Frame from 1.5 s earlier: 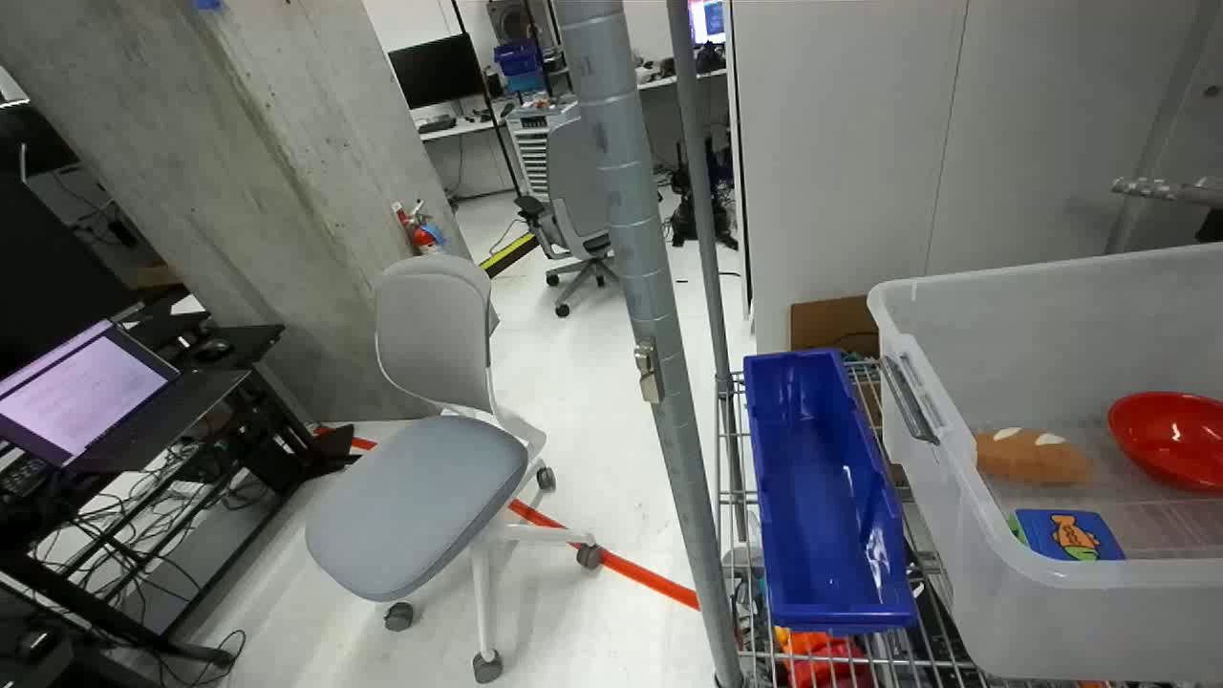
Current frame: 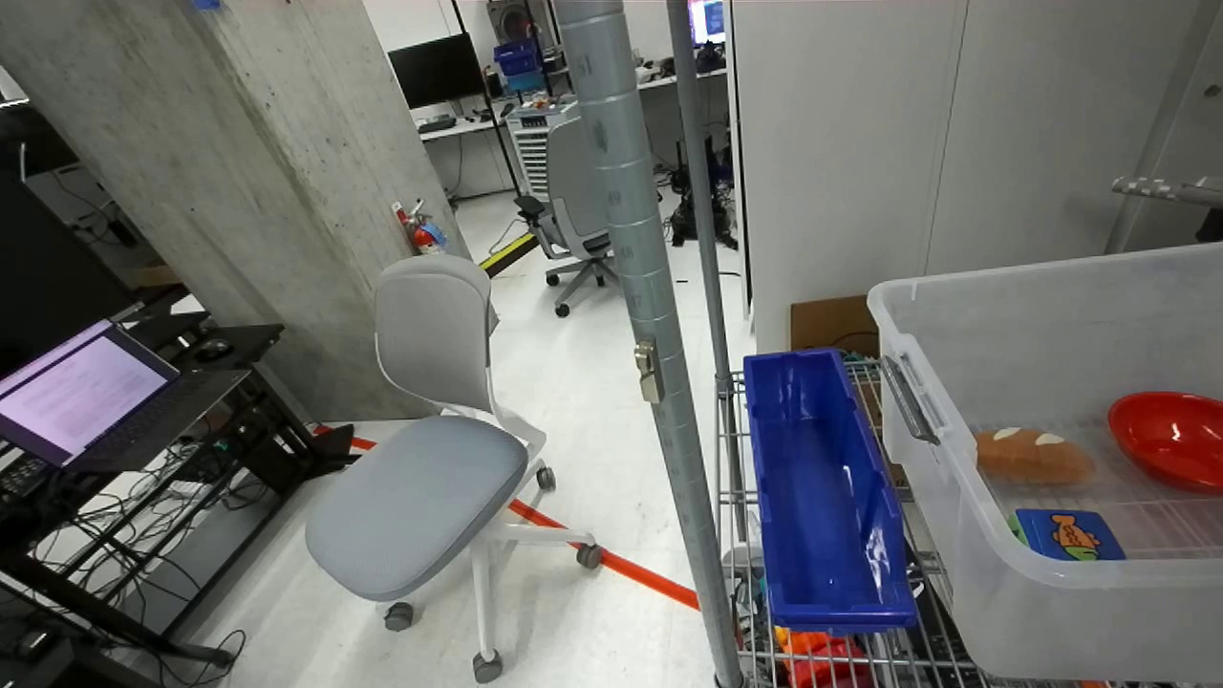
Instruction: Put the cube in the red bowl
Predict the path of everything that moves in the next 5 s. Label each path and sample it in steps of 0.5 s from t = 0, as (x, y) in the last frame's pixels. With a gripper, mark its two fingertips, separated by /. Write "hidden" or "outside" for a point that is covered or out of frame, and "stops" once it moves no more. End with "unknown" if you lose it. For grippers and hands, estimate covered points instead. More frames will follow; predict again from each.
colorful soft picture cube: (1059, 566) (1059, 566) (1059, 566) (1059, 566) (1067, 571) (1067, 570) (1076, 560) (1143, 439) (1203, 360) (1220, 377) (1213, 417)
gripper: outside outside outside/(1134, 475) (1191, 507)/(1081, 517) (1170, 561)/(1094, 575) (1158, 577)/(1137, 582) (1139, 535)/(1139, 535) outside outside outside outside

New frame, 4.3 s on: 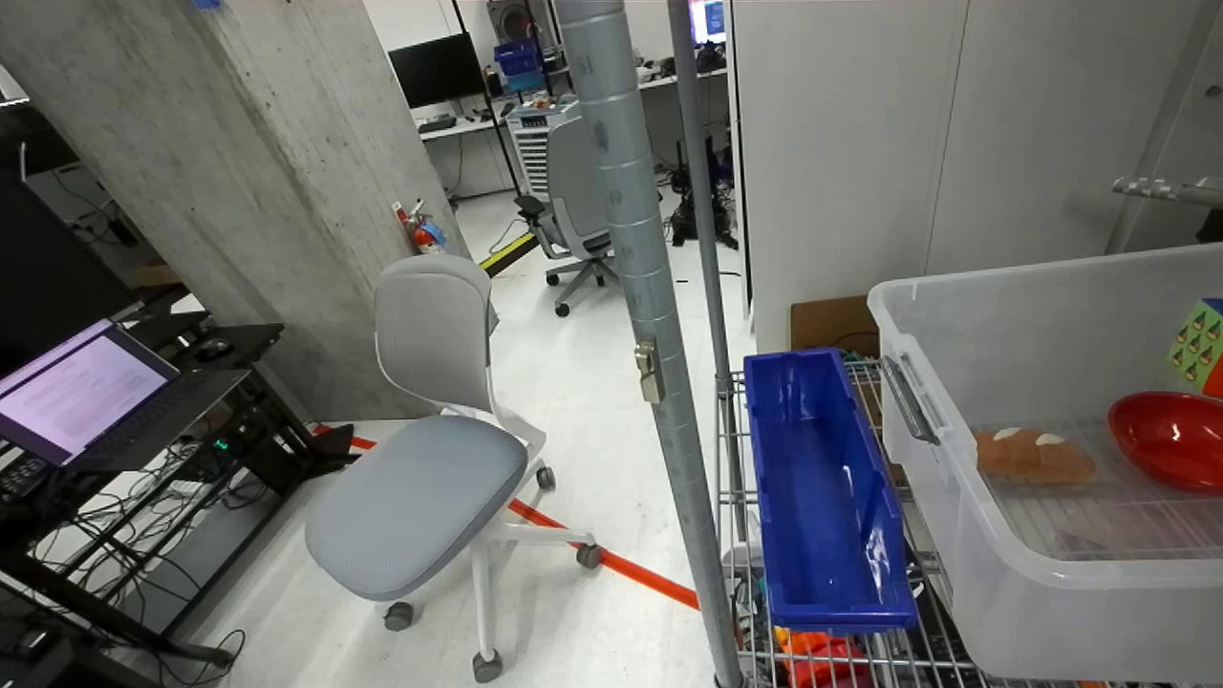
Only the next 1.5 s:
colorful soft picture cube: (1221, 350) (1218, 409) (1207, 423) (1195, 435)

